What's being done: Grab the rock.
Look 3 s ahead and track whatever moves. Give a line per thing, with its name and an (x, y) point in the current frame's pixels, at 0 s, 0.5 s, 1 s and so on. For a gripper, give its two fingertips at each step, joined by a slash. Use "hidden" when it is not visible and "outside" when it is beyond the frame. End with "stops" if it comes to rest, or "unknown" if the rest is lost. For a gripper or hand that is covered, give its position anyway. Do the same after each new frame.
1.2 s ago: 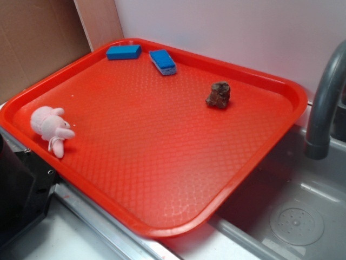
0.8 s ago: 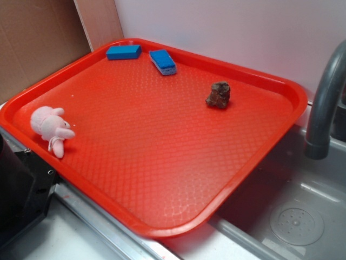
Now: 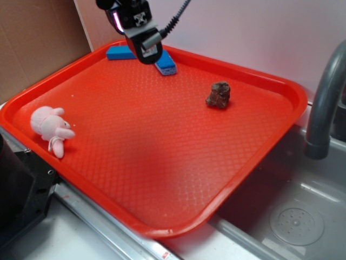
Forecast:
brown rock: (218, 95) (218, 95) (218, 95) (218, 95) (213, 97) (154, 60) (97, 22)
robot's right gripper: (135, 35)/(157, 55) (138, 35)/(159, 55) (194, 66)/(218, 86) (206, 76)/(237, 91) (219, 94)/(247, 106) (167, 59)/(185, 68) (86, 4)/(106, 9)

